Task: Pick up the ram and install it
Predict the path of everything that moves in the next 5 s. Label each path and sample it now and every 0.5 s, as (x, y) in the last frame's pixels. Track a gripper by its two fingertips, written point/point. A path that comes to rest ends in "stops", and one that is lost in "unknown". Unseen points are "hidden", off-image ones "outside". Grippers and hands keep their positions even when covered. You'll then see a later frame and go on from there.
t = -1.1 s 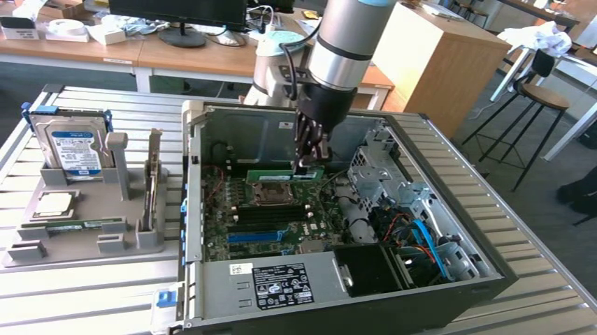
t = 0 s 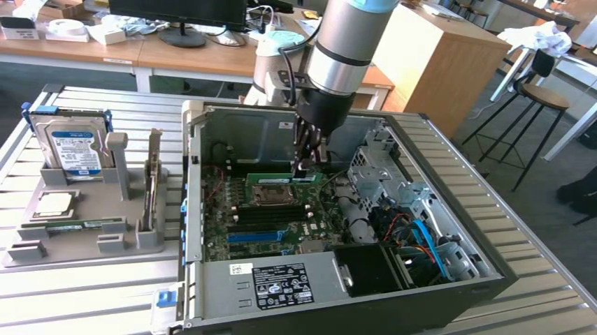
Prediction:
green RAM stick: (284, 179) (283, 180) (283, 181) (283, 183) (283, 184) (283, 185) (282, 187) (282, 190) (281, 192) stops
gripper: (297, 175)/(297, 175) (297, 175)/(297, 175) (297, 176)/(297, 177) (296, 178)/(296, 178) (295, 180)/(295, 181) (294, 182)/(295, 182) (294, 184)/(294, 184) (293, 186)/(293, 186) (293, 188)/(293, 189) stops

